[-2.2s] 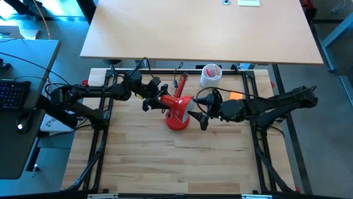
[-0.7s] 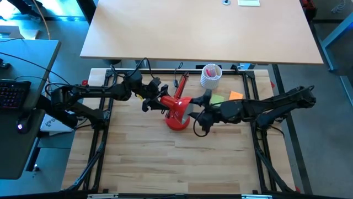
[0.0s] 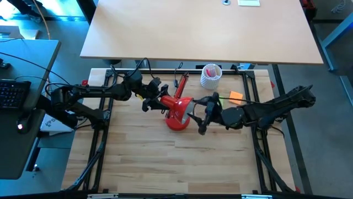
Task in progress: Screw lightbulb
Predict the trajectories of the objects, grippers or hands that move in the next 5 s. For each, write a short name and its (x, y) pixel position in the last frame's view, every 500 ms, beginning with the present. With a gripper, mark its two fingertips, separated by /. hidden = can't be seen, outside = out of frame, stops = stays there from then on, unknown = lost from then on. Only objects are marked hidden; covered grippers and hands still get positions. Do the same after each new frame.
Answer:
red desk lamp: (178, 108) (178, 107) (178, 107) (178, 108) (178, 108) (178, 108) (178, 107) (178, 108) (178, 109) (178, 108) (175, 99)
white light bulb: (186, 107) (186, 105) (186, 105) (186, 107) (186, 107) (186, 107) (186, 106) (186, 108) (186, 115) (194, 114) (199, 123)
robot's left gripper: (175, 104)/(170, 109) (175, 103)/(170, 108) (175, 103)/(170, 109) (175, 104)/(170, 109) (175, 104)/(170, 109) (175, 104)/(170, 109) (175, 104)/(170, 109) (175, 104)/(170, 109) (175, 104)/(170, 109) (175, 104)/(170, 109) (169, 97)/(162, 103)
robot's right gripper: (188, 113)/(193, 101) (184, 109)/(189, 99) (185, 108)/(187, 97) (188, 106)/(186, 101) (191, 110)/(191, 100) (191, 115)/(195, 103) (186, 114)/(191, 104) (185, 109)/(188, 100) (189, 119)/(188, 114) (196, 121)/(196, 116) (203, 132)/(207, 125)

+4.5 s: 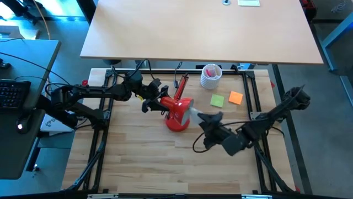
red desk lamp: (178, 108) (175, 98) (175, 92) (173, 87) (165, 83) (163, 82) (167, 82) stops
white light bulb: (194, 114) (199, 124) (201, 127) (202, 127) (202, 127) (202, 127) (202, 127) (202, 127) (204, 127) (207, 127) (210, 128)
robot's left gripper: (175, 104)/(170, 109) (169, 95)/(163, 101) (173, 85)/(169, 92) (165, 80)/(164, 89) (148, 73)/(151, 84) (150, 74)/(153, 85) (154, 74)/(155, 85) (155, 74)/(156, 83) (156, 71)/(157, 81) (153, 66)/(153, 75) (140, 66)/(141, 75)
robot's right gripper: (197, 121)/(197, 116) (203, 133)/(207, 125) (204, 133)/(207, 125) (204, 134)/(207, 126) (204, 134)/(208, 126) (204, 134)/(208, 126) (204, 134)/(208, 126) (204, 134)/(208, 126) (204, 133)/(208, 125) (204, 133)/(208, 125) (214, 132)/(218, 123)

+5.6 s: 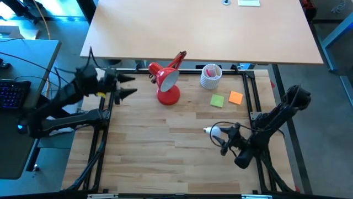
white light bulb: (213, 132) (211, 131) (211, 133) (210, 136) (209, 137) (207, 139) (207, 137) (206, 133) (204, 130) (205, 131) (206, 132)
robot's left gripper: (135, 78)/(137, 87) (139, 94)/(140, 103) (140, 98)/(141, 107) (145, 104)/(147, 115) (155, 113)/(156, 125) (159, 118)/(161, 130) (161, 120)/(163, 131) (161, 119)/(163, 130) (157, 119)/(159, 131) (138, 102)/(141, 113) (133, 100)/(136, 111)
robot's right gripper: (213, 136)/(217, 129) (211, 135)/(215, 128) (215, 140)/(219, 131) (215, 140)/(219, 130) (207, 143)/(210, 133) (203, 140)/(207, 129) (210, 140)/(213, 129) (213, 142)/(216, 131) (219, 133)/(224, 124) (217, 128)/(218, 121) (219, 120)/(219, 117)

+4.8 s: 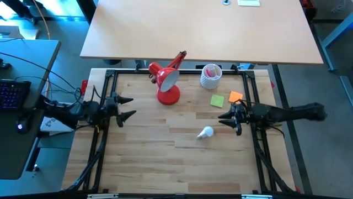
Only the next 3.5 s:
robot's left gripper: (133, 100)/(136, 110) (134, 103)/(136, 114) (138, 108)/(138, 120) (137, 99)/(141, 110) (137, 99)/(141, 109) (135, 96)/(139, 106) stops
robot's right gripper: (219, 121)/(218, 118) (220, 119)/(220, 116) (222, 123)/(221, 120) (220, 112)/(220, 109) stops

